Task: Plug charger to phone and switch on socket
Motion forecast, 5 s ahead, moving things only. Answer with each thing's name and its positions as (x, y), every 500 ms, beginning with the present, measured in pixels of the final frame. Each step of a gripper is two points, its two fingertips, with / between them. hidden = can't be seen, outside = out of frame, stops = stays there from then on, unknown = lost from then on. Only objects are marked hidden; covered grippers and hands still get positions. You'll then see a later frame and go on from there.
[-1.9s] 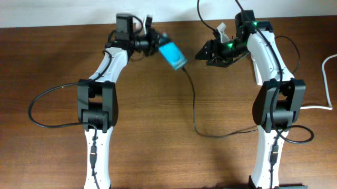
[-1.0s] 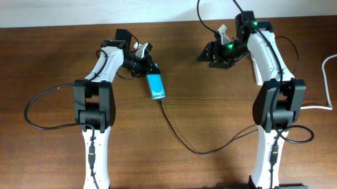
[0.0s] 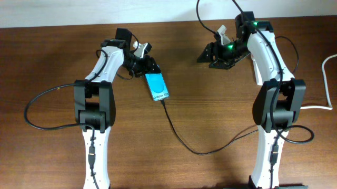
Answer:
robot's left gripper: (152, 74)/(160, 71) (144, 71)/(155, 69) (136, 68)/(147, 68) (127, 38)/(138, 37) (121, 39)/(145, 36) stops
robot's right gripper: (198, 61)/(209, 66) (198, 61)/(209, 66) (198, 61)/(209, 66) (231, 45)/(242, 47) (301, 53)/(321, 64) (260, 60)/(277, 63) (269, 58)/(284, 59) (278, 60)/(292, 65) (274, 61)/(281, 65) (269, 59)/(279, 64) (268, 60)/(278, 65)

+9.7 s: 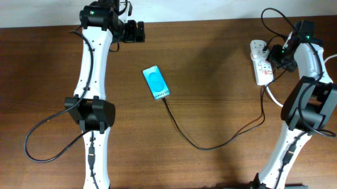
robot's right gripper: (268, 59)/(281, 65) (267, 59)/(281, 65) (256, 63)/(270, 68) (257, 60)/(271, 64) (270, 61)/(270, 61) (269, 61)/(269, 61) (268, 58)/(270, 59) (268, 59)/(270, 61) (267, 59)/(270, 60) (266, 60)/(269, 61) (261, 62)/(266, 64)

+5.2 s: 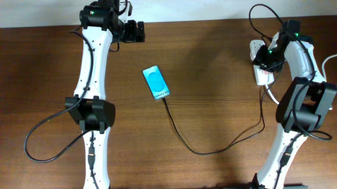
black charger cable: (243, 140) (247, 130) (247, 127) stops
robot's left gripper: (121, 39)/(145, 36) (121, 39)/(145, 36) (121, 39)/(145, 36) (121, 39)/(145, 37) (121, 39)/(145, 36) (121, 39)/(145, 36) (119, 23)/(144, 24) (85, 52)/(116, 56) (84, 104)/(114, 107) (87, 119)/(116, 121) (86, 119)/(116, 121)
robot's right gripper: (252, 63)/(259, 67) (233, 58)/(243, 60) (243, 59)/(270, 58) (273, 77)/(313, 74) (252, 105)/(285, 104) (236, 115)/(264, 111) stops

